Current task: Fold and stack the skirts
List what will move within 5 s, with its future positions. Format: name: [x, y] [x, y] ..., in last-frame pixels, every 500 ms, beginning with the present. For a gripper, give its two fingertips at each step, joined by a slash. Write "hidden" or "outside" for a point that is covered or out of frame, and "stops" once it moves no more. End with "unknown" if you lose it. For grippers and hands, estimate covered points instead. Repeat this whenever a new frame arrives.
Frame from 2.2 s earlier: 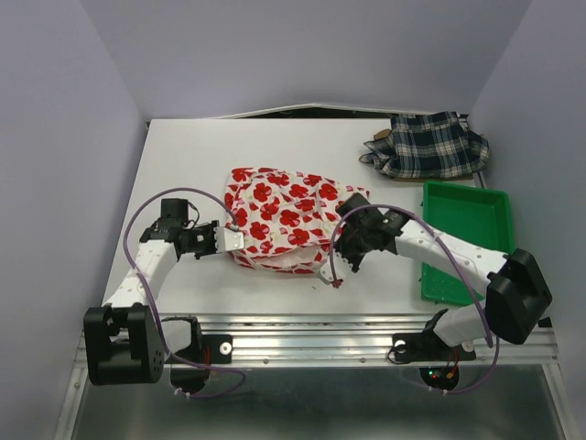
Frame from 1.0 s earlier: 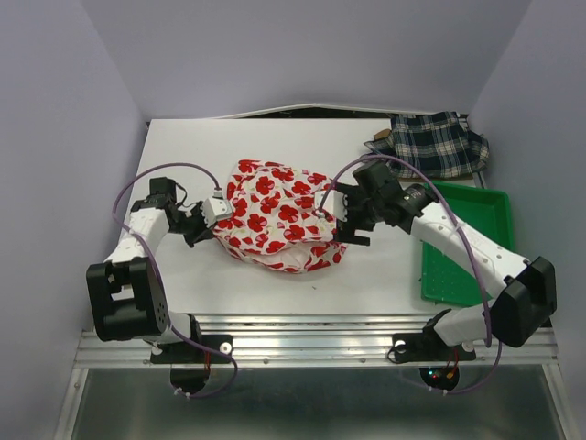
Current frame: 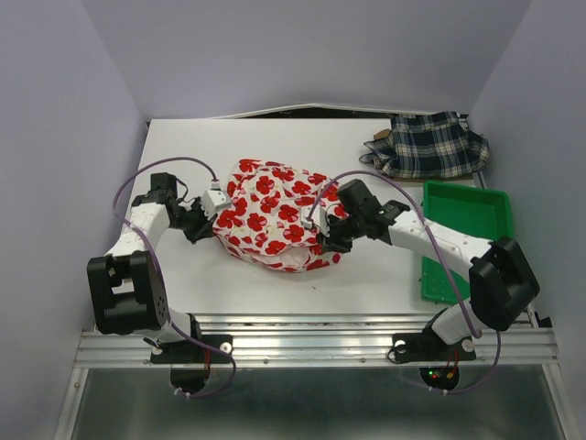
red floral skirt: [281, 216] [271, 190] [262, 164] [258, 145] [267, 149] [271, 166] [274, 190] [277, 199] [279, 202] [269, 212] [266, 217]
robot's left gripper: [213, 234]/[213, 234] [190, 192]/[190, 192] [170, 125]/[170, 125] [173, 67]/[173, 67] [195, 109]/[195, 109] [207, 205]/[207, 205] [203, 227]/[208, 244] [200, 195]/[210, 207] [222, 210]/[228, 210] [220, 184]/[227, 186] [214, 168]/[224, 171]
robot's right gripper: [321, 250]/[321, 246] [342, 172]/[342, 172] [345, 102]/[345, 102] [329, 52]/[329, 52] [330, 110]/[330, 110] [334, 188]/[334, 188] [345, 241]/[343, 219] [323, 184]/[333, 163] [321, 224]/[328, 214] [292, 272]/[296, 261] [295, 222]/[302, 213]

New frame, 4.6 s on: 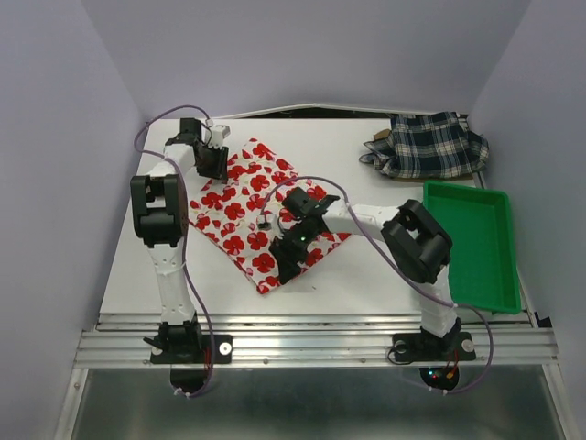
red floral skirt: [265, 215] [266, 218] [271, 228] [283, 254] [283, 254] [283, 254] [283, 254] [283, 254] [284, 254] [285, 238] [276, 205]
robot's left gripper: [220, 178]/[228, 179] [215, 173]/[225, 176] [234, 205]/[243, 208] [265, 210]/[272, 216] [251, 162]/[259, 170] [236, 172]/[246, 179] [231, 183]/[239, 190] [232, 190]/[237, 195] [233, 192]/[235, 194] [235, 186]/[235, 186] [228, 146]/[228, 146]
robot's right gripper: [281, 281]/[285, 270] [297, 217]/[305, 207] [310, 241]/[316, 231] [313, 278]/[316, 271] [327, 165]/[334, 157] [325, 179]/[332, 170] [325, 182]/[328, 175] [325, 187]/[329, 178] [325, 184]/[331, 172] [329, 172]/[329, 172] [332, 132]/[332, 132]

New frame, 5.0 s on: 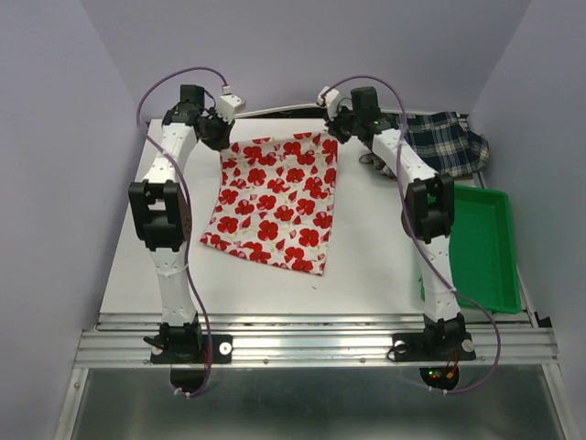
red floral skirt: [275, 203] [275, 213] [268, 229] [268, 228] [265, 232] [267, 231] [268, 208] [269, 207] [264, 206] [251, 206] [244, 215]
robot's left gripper: [228, 146]/[228, 146] [219, 183]/[219, 183] [215, 226]/[215, 226] [214, 200]/[214, 200] [207, 222]/[207, 222] [213, 255]/[213, 255] [220, 242]/[221, 243] [232, 239]/[235, 246] [236, 220]/[241, 226] [237, 242]/[241, 245] [256, 207]/[264, 212]
robot's right gripper: [332, 130]/[332, 130] [332, 171]/[332, 171] [326, 220]/[326, 220] [318, 193]/[318, 193] [314, 232]/[314, 232] [316, 242]/[316, 242] [319, 204]/[319, 203] [319, 190]/[327, 182] [317, 232]/[324, 230] [302, 185]/[309, 183] [306, 186]/[315, 188]

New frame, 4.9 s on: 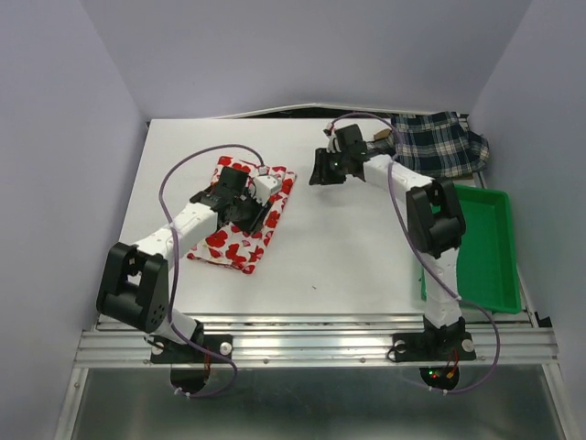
robot's left gripper: [254, 222]/[262, 228] [259, 205]/[268, 210] [261, 205]/[269, 209] [264, 209]/[269, 211] [268, 210]/[268, 210] [272, 208]/[272, 208] [275, 217]/[275, 217] [277, 219]/[277, 219] [280, 219]/[280, 219] [280, 218]/[281, 219] [255, 219]/[261, 225]
robot's right gripper: [309, 184]/[319, 184] [294, 200]/[300, 205] [282, 207]/[288, 213] [280, 212]/[283, 215] [279, 213]/[280, 214] [280, 214]/[280, 214] [280, 214]/[280, 214] [280, 211]/[285, 215] [281, 206]/[287, 212] [283, 205]/[283, 205] [285, 196]/[285, 196]

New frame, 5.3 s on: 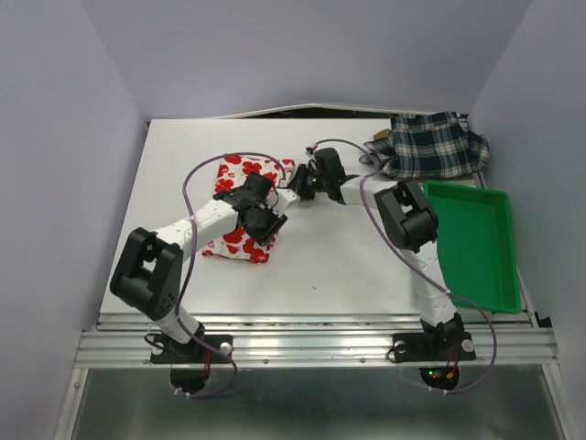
red floral skirt: [249, 208] [248, 208] [248, 208] [248, 208] [247, 208] [249, 207] [252, 203] [255, 200] [257, 198] stops
robot's left gripper: [261, 234]/[269, 242] [267, 239]/[267, 239] [270, 232]/[276, 238] [271, 239]/[273, 241] [274, 237]/[274, 237] [278, 234]/[278, 234] [268, 218]/[276, 224] [242, 232]/[242, 232] [246, 234]/[246, 234] [245, 233]/[245, 233] [239, 218]/[239, 218]
robot's right gripper: [284, 195]/[284, 195] [279, 193]/[285, 196] [276, 191]/[285, 195] [275, 190]/[285, 195] [275, 190]/[285, 196] [278, 195]/[284, 198] [284, 195]/[284, 195] [288, 188]/[288, 188] [290, 180]/[307, 178] [265, 216]/[272, 220] [270, 238]/[274, 241]

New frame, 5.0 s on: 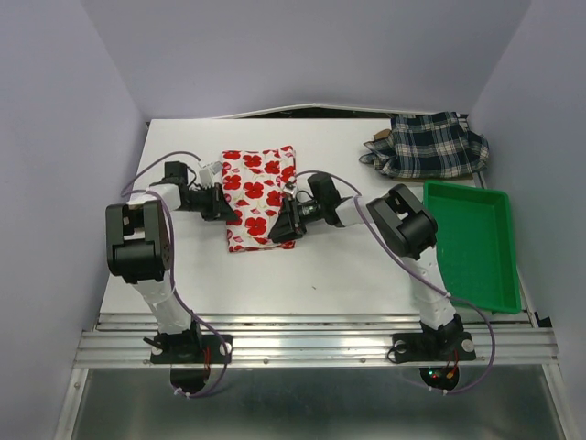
red floral skirt: [260, 199] [261, 199] [261, 199] [261, 197] [261, 196] [261, 195] [261, 195] [261, 196] [260, 191] [259, 186] [260, 193]
robot's left gripper: [239, 217]/[239, 217] [237, 203]/[237, 203] [221, 184]/[229, 187] [252, 232]/[257, 243] [256, 223]/[261, 234] [257, 220]/[263, 233] [256, 218]/[264, 234] [254, 224]/[264, 248] [255, 226]/[265, 253] [251, 225]/[262, 248] [250, 229]/[252, 233]
robot's right gripper: [270, 238]/[274, 241] [270, 238]/[275, 241] [270, 238]/[276, 242] [269, 233]/[276, 238] [293, 203]/[306, 209] [300, 226]/[314, 232] [292, 229]/[302, 235] [294, 237]/[294, 237] [287, 232]/[287, 232] [283, 224]/[283, 224] [286, 224]/[286, 224]

